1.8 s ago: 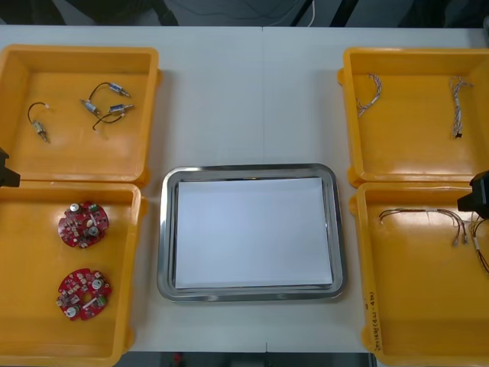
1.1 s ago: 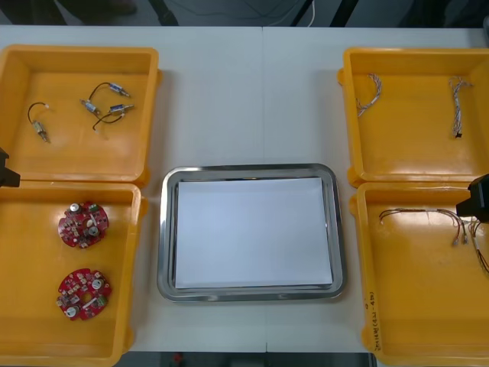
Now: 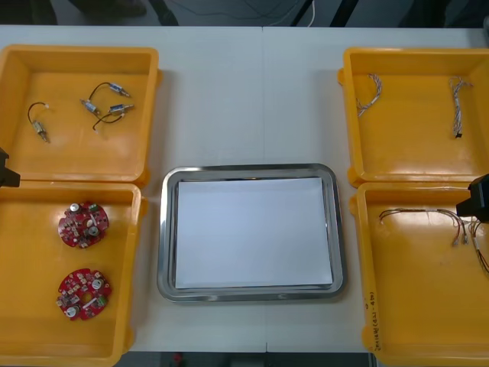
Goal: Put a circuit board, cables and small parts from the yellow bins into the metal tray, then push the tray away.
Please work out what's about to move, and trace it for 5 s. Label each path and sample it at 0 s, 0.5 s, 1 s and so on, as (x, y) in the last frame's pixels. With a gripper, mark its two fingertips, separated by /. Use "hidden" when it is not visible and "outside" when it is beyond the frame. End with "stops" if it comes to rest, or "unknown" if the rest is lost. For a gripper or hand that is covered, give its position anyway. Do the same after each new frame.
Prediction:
robot's left gripper: (16, 183)/outside (16, 183)/outside (16, 183)/outside (16, 183)/outside (16, 183)/outside (16, 187)/outside (18, 193)/outside (21, 218)/outside (35, 233)/(4, 235) (50, 254)/(22, 255) (60, 280)/(33, 280)
robot's right gripper: (458, 212)/(487, 215) (458, 212)/(487, 215) (458, 212)/(487, 215) (458, 212)/(487, 215) (458, 212)/(487, 215) (459, 212)/(487, 215) (463, 210)/outside (482, 215)/outside (483, 227)/outside outside outside

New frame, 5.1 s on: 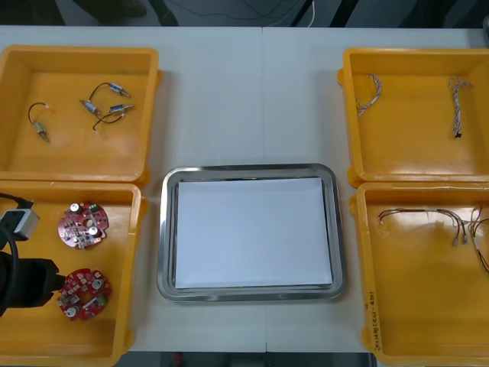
round red circuit board: (84, 294) (84, 294) (84, 294) (84, 294) (84, 294) (84, 294) (84, 294) (86, 293) (79, 289) (65, 284) (51, 278)
multicoloured wire harness: (483, 247) (483, 247) (483, 247) (482, 248) (483, 249) (486, 250) (485, 256) (471, 262) (455, 266) (442, 268) (429, 270)
robot's left gripper: (61, 283)/(34, 282) (70, 293)/(43, 291) (82, 299)/(56, 294) (89, 301)/(64, 295) (89, 308)/(64, 303) (92, 316)/(68, 311) (92, 317)/(68, 311) (84, 316)/(77, 314) (84, 315)/(77, 313) (78, 307)/(71, 306) (50, 301)/(42, 300)
robot's right gripper: (487, 257)/outside (479, 260)/outside (470, 265)/outside (468, 268)/(487, 271) (476, 269)/(477, 269) (480, 267)/(480, 267) (487, 264)/(487, 264) (461, 276)/(462, 276) (450, 277)/(450, 277) (439, 279)/(447, 281) (435, 274)/(461, 282)

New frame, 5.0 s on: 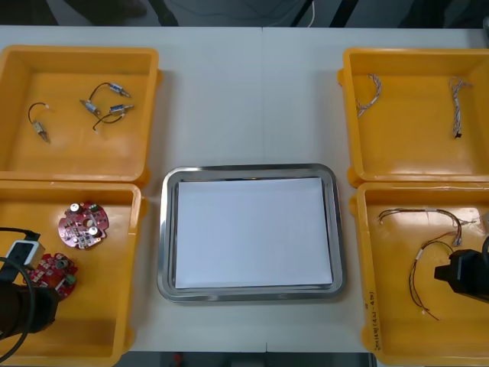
round red circuit board: (51, 278) (40, 279) (35, 281) stops
robot's left gripper: (50, 301)/(42, 300) (36, 299)/(29, 299) (44, 303)/(20, 303) (45, 299)/(17, 300) (19, 287)/outside (10, 257)/outside (24, 249)/outside (30, 244)/(2, 261) (40, 242)/(14, 260) (56, 252)/(32, 270) (69, 251)/(47, 268)
robot's right gripper: (435, 274)/(461, 282) (458, 243)/(486, 256) (440, 213)/(468, 227) (437, 216)/(463, 230) (428, 218)/(452, 233) (421, 232)/(444, 246) (412, 237)/(434, 252) (411, 239)/(433, 253) (407, 243)/(430, 257) (404, 245)/(425, 258) (411, 248)/(418, 253)

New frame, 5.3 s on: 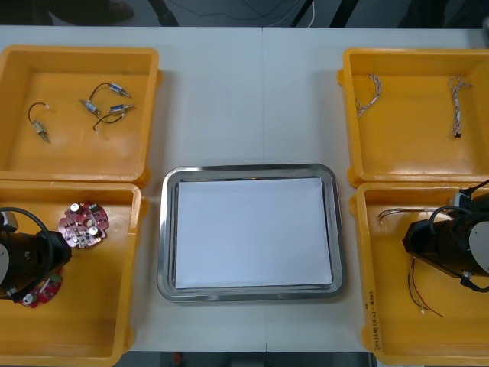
round red circuit board: (35, 281) (35, 281) (35, 280) hidden (37, 276) (37, 275) (37, 274) hidden hidden hidden (71, 196)
multicoloured wire harness: (428, 268) (431, 268) (454, 260) (477, 244) (479, 227) (454, 213) (427, 204) (414, 201) stops
robot's left gripper: (65, 256)/(43, 273) (63, 262)/(40, 280) (71, 269)/(48, 286) (71, 271)/(48, 287) (70, 270)/(47, 287) (59, 279)/(55, 282) (59, 279)/(55, 282) (48, 285)/(44, 288) (10, 275)/(4, 278) (27, 240)/(21, 243) (82, 221)/(76, 221)
robot's right gripper: (414, 250)/(415, 251) (418, 252)/(419, 252) (442, 247)/(444, 247) (474, 236)/(476, 236) (471, 217)/(473, 217) (445, 196)/(446, 196) (403, 196)/(404, 195) (391, 197)/(392, 196) stops

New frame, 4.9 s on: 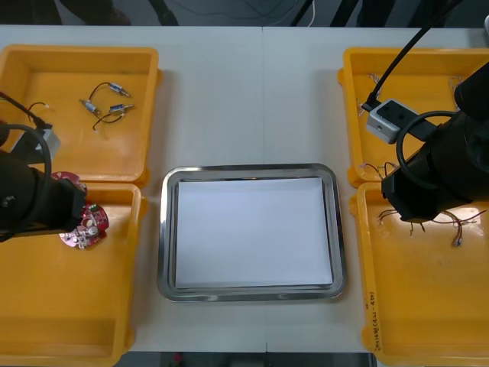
round red circuit board: (61, 198) (109, 188) (174, 187) hidden hidden hidden hidden hidden hidden (202, 253) (202, 253)
multicoloured wire harness: (413, 199) (413, 199) (413, 200) (413, 200) (414, 200) (416, 201) (417, 202) (418, 203) (418, 203) (412, 202) (378, 204)
robot's left gripper: (71, 222)/(66, 223) (116, 213)/(111, 213) (180, 211)/(175, 210) (201, 241)/(196, 240) (212, 254)/(208, 254) (209, 267)/(204, 266) (214, 277)/(209, 276) (220, 276)/(208, 274) (229, 276)/(204, 272) (223, 252)/(195, 252) (181, 213)/(152, 215)
robot's right gripper: (392, 195)/(393, 194) (392, 194)/(393, 193) (392, 196)/(393, 195) (392, 196)/(393, 195) (394, 197)/(395, 196) (395, 197)/(396, 196) (396, 198)/(397, 197) (396, 198)/(397, 197) (395, 198)/(396, 197) (395, 198)/(396, 197) (357, 201)/(358, 199)

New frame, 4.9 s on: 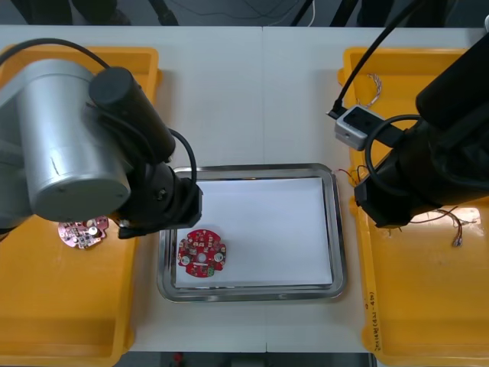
multicoloured wire harness: (390, 201) (326, 218) (301, 236) (291, 246) (284, 258) (279, 253) hidden hidden (283, 251) stops
small metal solenoid with black lead: hidden hidden hidden (38, 124) (38, 124) (38, 124) (37, 122) (39, 122) (41, 122) (44, 123) (48, 124)
robot's left gripper: (194, 221)/(165, 224) (141, 168)/(112, 170) (82, 141)/(53, 141) (45, 133)/(16, 133) (40, 130)/(13, 129) (34, 129)/(8, 131) (40, 122)/(16, 126) (53, 125)/(31, 127) (54, 128)/(32, 130) (50, 126)/(44, 127) (54, 131)/(47, 132)
robot's right gripper: (368, 198)/(369, 197) (310, 217)/(311, 216) (291, 229)/(291, 228) (287, 235)/(287, 233) (283, 253)/(283, 252) (275, 253)/(275, 252) (272, 267)/(272, 265) (271, 273)/(274, 250) (267, 266)/(272, 240) (290, 222)/(300, 198) (322, 156)/(339, 135)

